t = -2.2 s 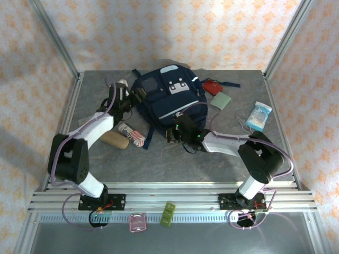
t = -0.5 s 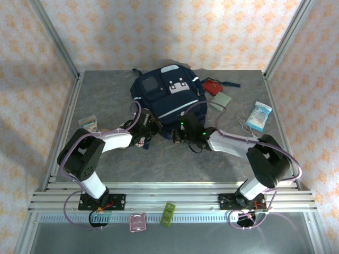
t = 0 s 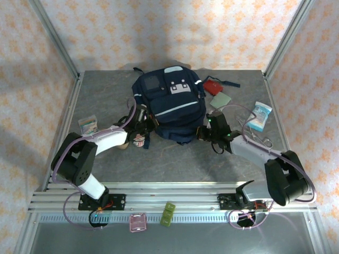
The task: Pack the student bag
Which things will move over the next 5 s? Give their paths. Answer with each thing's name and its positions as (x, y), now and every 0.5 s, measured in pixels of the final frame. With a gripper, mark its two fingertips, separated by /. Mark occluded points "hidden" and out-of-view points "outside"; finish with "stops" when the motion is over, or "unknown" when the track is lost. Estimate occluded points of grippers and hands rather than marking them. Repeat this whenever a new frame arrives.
navy blue backpack: (171, 102) (177, 102) (174, 101) (174, 101) (175, 100) (175, 100) (175, 100) (175, 99) (175, 98) (175, 96) (180, 100)
red wallet: (213, 87) (218, 89) (221, 90) stops
left gripper: (156, 122)/(158, 125) (146, 107)/(147, 110) (144, 97)/(146, 101) (149, 114)/(152, 120) (152, 117)/(155, 122) (153, 120)/(155, 123) (153, 119)/(155, 123) (152, 117)/(154, 121) (150, 115)/(152, 119) (150, 114)/(152, 118) (147, 107)/(149, 111)
right gripper: (198, 130)/(197, 135) (181, 134)/(180, 138) (159, 128)/(160, 132) (158, 128)/(159, 132) (158, 129)/(159, 133) (158, 130)/(158, 135) (159, 129)/(159, 134) (175, 125)/(175, 130) (195, 114)/(195, 118) (198, 112)/(198, 116) (199, 119)/(198, 123)

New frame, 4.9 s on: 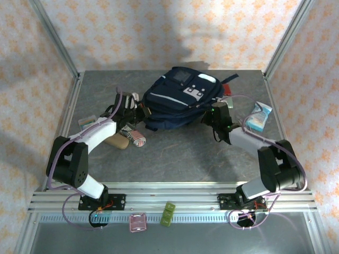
navy blue backpack: (181, 99) (178, 102) (178, 104) (178, 104) (175, 105) stops
left gripper: (149, 110)/(150, 114) (141, 96)/(142, 100) (145, 96)/(147, 101) (151, 100)/(155, 107) (165, 113)/(168, 120) (164, 113)/(167, 120) (155, 109)/(158, 115) (147, 104)/(151, 110) (153, 100)/(155, 106) (150, 104)/(150, 108) (150, 105)/(151, 108)
right gripper: (203, 116)/(202, 121) (182, 127)/(181, 132) (188, 120)/(186, 125) (201, 107)/(197, 114) (196, 112)/(193, 119) (187, 110)/(184, 117) (177, 110)/(179, 119) (169, 110)/(176, 121) (165, 109)/(174, 120) stops

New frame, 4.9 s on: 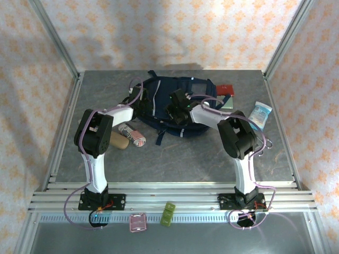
left gripper: (150, 105)/(150, 108) (151, 107)/(152, 111) (156, 112)/(157, 115) (160, 116)/(162, 120) (160, 116)/(162, 120) (160, 116)/(162, 120) (160, 116)/(162, 119) (160, 115)/(162, 119) (160, 114)/(162, 119) (166, 112)/(167, 121) (172, 109)/(175, 121)
right gripper: (166, 110)/(172, 119) (167, 112)/(172, 119) (175, 114)/(177, 119) (182, 114)/(184, 118) (182, 114)/(184, 118) (181, 113)/(183, 118) (180, 110)/(183, 115) (179, 105)/(181, 110) (177, 100)/(180, 106) (175, 99)/(178, 104) (172, 99)/(175, 104)

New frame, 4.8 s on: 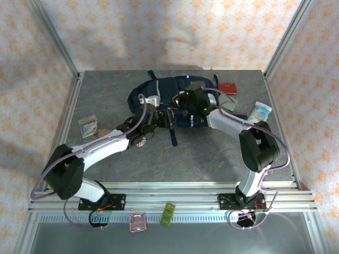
left gripper: (172, 110)/(174, 122) (173, 109)/(175, 120) (174, 109)/(175, 117) (172, 110)/(173, 116) (171, 110)/(172, 117) (170, 109)/(172, 117) (169, 108)/(172, 117) (168, 107)/(172, 117) (167, 108)/(172, 118) (163, 108)/(167, 117) (162, 108)/(165, 115)
right gripper: (173, 99)/(176, 104) (172, 98)/(175, 104) (170, 97)/(174, 103) (169, 97)/(172, 103) (169, 98)/(172, 104) (168, 98)/(171, 103) (168, 97)/(171, 103) (168, 97)/(171, 103) (168, 97)/(172, 104) (167, 97)/(171, 103) (166, 98)/(169, 103)

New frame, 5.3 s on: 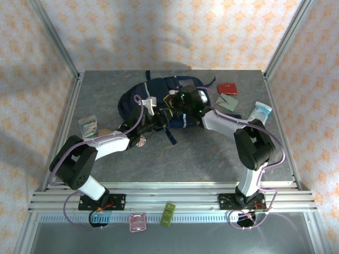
left gripper: (169, 110)/(172, 116) (165, 109)/(167, 115) (163, 108)/(165, 115) (164, 108)/(166, 114) (165, 107)/(167, 114) (165, 107)/(167, 112) (165, 107)/(168, 111) (164, 107)/(167, 113) (163, 108)/(165, 115) (160, 109)/(162, 115) (157, 109)/(158, 116)

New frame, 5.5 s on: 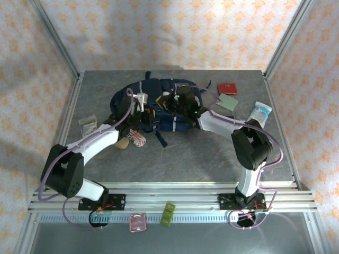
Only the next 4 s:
navy blue backpack: (157, 105) (159, 106) (161, 107) (163, 107) (170, 106) (177, 105) stops
left gripper: (154, 110)/(155, 116) (148, 110)/(148, 116) (146, 113)/(146, 118) (147, 118)/(147, 123) (152, 121)/(151, 126) (157, 123)/(156, 129) (171, 127)/(170, 132) (178, 127)/(176, 133) (182, 126)/(180, 131)
right gripper: (156, 101)/(160, 106) (156, 102)/(160, 107) (160, 111)/(162, 116) (166, 123)/(165, 129) (177, 120)/(177, 126) (188, 118)/(189, 123) (189, 116)/(191, 121) stops

